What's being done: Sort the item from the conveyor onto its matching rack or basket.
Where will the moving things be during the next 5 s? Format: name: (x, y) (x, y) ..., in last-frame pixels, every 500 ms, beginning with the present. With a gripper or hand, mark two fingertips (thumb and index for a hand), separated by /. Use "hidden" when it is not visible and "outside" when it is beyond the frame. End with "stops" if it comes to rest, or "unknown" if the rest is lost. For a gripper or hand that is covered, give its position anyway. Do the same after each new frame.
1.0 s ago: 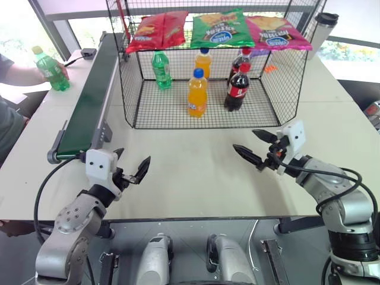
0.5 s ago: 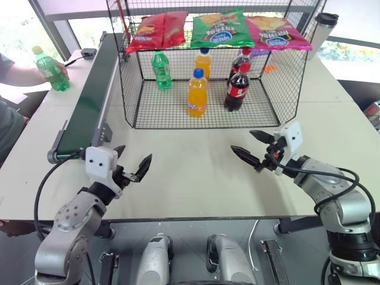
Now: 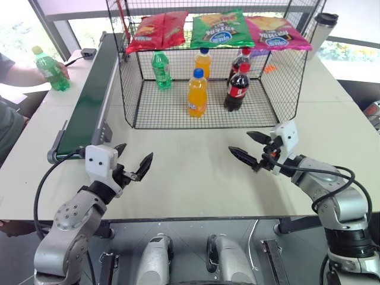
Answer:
green soda bottle with yellow cap: (51, 70) (50, 71) (91, 20) (95, 33) (88, 46) (84, 59) (73, 78) (60, 102) (57, 113) (85, 94) (134, 89)
left gripper: (126, 143)/(153, 152) (126, 134)/(154, 142) (127, 135)/(154, 145) (124, 135)/(152, 144) (101, 117)/(133, 129) (21, 120)/(62, 118) (25, 112)/(63, 109) (43, 115)/(77, 113) (48, 118)/(78, 115) (80, 102)/(112, 98) (128, 98)/(156, 96)
right gripper: (246, 132)/(228, 147) (242, 130)/(224, 145) (242, 130)/(224, 144) (242, 129)/(224, 142) (238, 125)/(222, 140) (202, 131)/(195, 158) (205, 126)/(195, 152) (206, 125)/(195, 150) (209, 124)/(197, 147) (227, 108)/(214, 129) (244, 102)/(227, 121)
human hand: (52, 74)/(64, 66) (51, 73)/(62, 65) (87, 30)/(89, 18) (83, 30)/(87, 18) (35, 111)/(30, 124) (38, 109)/(32, 123) (37, 110)/(31, 123) (36, 111)/(31, 125) (37, 110)/(32, 123) (39, 108)/(32, 122) (40, 106)/(31, 122)

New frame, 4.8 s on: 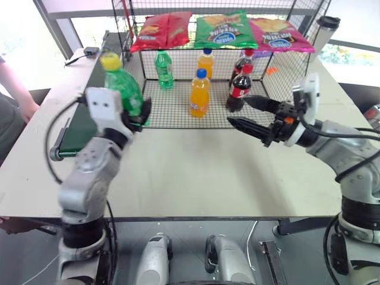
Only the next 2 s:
green soda bottle with yellow cap: (125, 90) (149, 87) (156, 91) (154, 97) (154, 100)
left gripper: (119, 99)/(150, 97) (141, 96)/(165, 94) (146, 98)/(169, 97) (142, 101)/(168, 99) (139, 101)/(168, 99)
right gripper: (242, 98)/(227, 118) (247, 107)/(229, 126) (250, 111)/(230, 129) stops

